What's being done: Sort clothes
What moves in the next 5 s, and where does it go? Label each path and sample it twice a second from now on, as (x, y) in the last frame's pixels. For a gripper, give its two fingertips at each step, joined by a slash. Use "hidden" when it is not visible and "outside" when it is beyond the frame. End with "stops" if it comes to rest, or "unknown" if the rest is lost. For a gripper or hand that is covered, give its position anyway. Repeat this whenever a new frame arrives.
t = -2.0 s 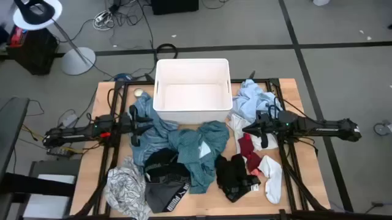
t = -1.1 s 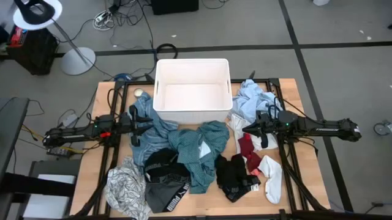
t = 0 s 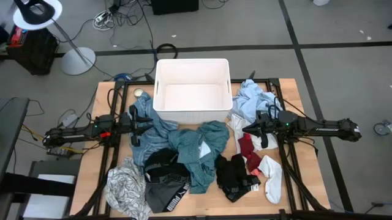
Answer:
robot's left gripper: (153, 120)/(154, 126) (153, 120)/(154, 126) (153, 120)/(154, 126) (153, 120)/(154, 126) (153, 120)/(154, 126) (153, 120)/(154, 125) (152, 118)/(153, 123) (152, 119)/(153, 124) (155, 121)/(156, 126) (161, 132)/(162, 137) (175, 146)/(176, 151)

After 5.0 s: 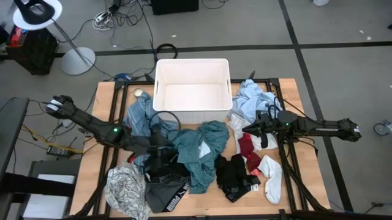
teal patterned boxer shorts: (199, 152) (199, 152) (199, 152) (199, 152) (199, 152) (200, 152) (202, 153) (203, 150) (203, 144) (201, 130) (204, 106)
robot's left gripper: (175, 146)/(176, 151) (184, 143)/(184, 150) (186, 139)/(187, 147) (195, 142)/(195, 149) (199, 145)/(199, 152) (201, 149)/(201, 153) (208, 149)/(208, 149) (208, 137)/(208, 138) (204, 125)/(204, 125) (204, 101)/(205, 102) (199, 65)/(199, 65)

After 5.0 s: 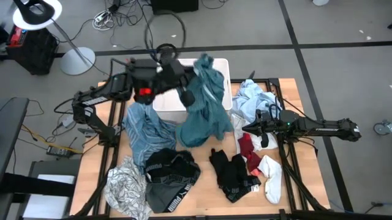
teal patterned boxer shorts: (204, 106) (191, 82) (181, 65) (174, 60) (185, 71) (189, 85) (189, 95) (190, 98) stops
robot's left gripper: (199, 65)/(199, 65) (181, 24)/(182, 24) outside outside (185, 28)/(185, 28) (177, 63)/(177, 63) (184, 81)/(184, 82) (186, 78)/(189, 83) (190, 84)/(193, 89) (198, 102)/(200, 108) (202, 125)/(204, 132)

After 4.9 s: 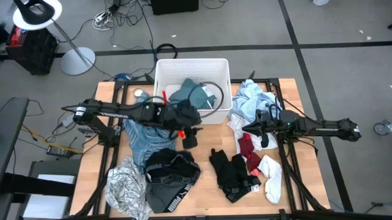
black boxer briefs: (234, 176) (234, 176) (234, 176) (234, 176) (234, 176) (233, 175) (223, 161) (207, 134) (196, 102) (186, 64) (182, 77)
robot's left gripper: (201, 121)/(203, 128) (209, 141)/(209, 147) (212, 149)/(211, 156) (218, 153)/(217, 159) (217, 156)/(216, 161) (213, 154)/(213, 154) (215, 138)/(215, 138) (206, 104)/(206, 104) (192, 65)/(192, 65) (176, 15)/(176, 15) (174, 47)/(174, 47)

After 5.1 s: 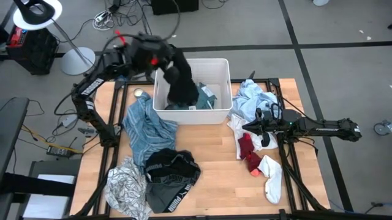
black boxer briefs: (182, 82) (181, 89) (181, 96) (180, 100) stops
robot's left gripper: (174, 57)/(174, 57) (180, 81)/(180, 81) (178, 91)/(179, 92) (180, 86)/(182, 90) (182, 102)/(183, 107) (174, 125)/(174, 130) (167, 137)/(167, 142) (165, 141)/(166, 146) stops
robot's right gripper: (242, 127)/(242, 126) (242, 127)/(242, 126) (242, 127)/(242, 126) (242, 127)/(242, 126) (242, 127)/(242, 126) (242, 127)/(242, 126) (242, 127)/(242, 126) (242, 127)/(242, 126) (242, 131)/(242, 131) (238, 141)/(238, 140) (257, 143)/(258, 143)

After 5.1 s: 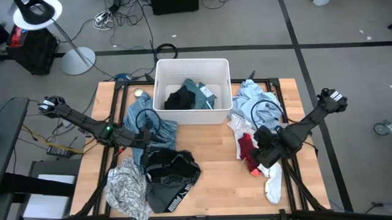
dark red sock: (246, 145) (245, 146) (245, 146) (244, 146) (237, 132) (228, 114) (216, 89) (206, 87) (207, 97) (209, 101) (209, 101)
robot's right gripper: (258, 143)/(259, 142) (246, 144)/(253, 139) (244, 144)/(250, 140) (244, 145)/(245, 144) (241, 133)/(241, 132) (228, 109)/(229, 109) (216, 82)/(217, 81) (206, 86)/(208, 85) (213, 91)/(217, 88) (230, 116)/(233, 112) (245, 145)/(248, 141)

